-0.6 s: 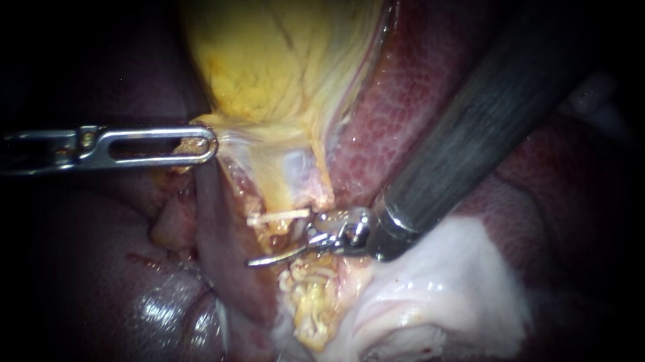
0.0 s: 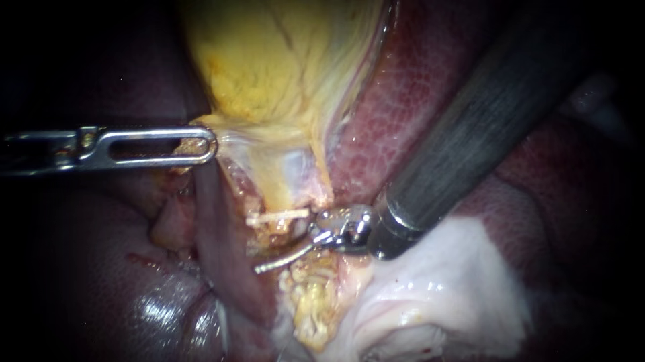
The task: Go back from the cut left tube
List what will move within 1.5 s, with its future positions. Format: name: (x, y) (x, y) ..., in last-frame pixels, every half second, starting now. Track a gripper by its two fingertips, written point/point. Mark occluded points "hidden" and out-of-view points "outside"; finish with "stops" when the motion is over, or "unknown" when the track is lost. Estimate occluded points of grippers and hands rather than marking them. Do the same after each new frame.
right gripper: (255, 270)/(250, 238) (284, 274)/(274, 238) (344, 262)/(331, 219) (379, 236)/(364, 188)

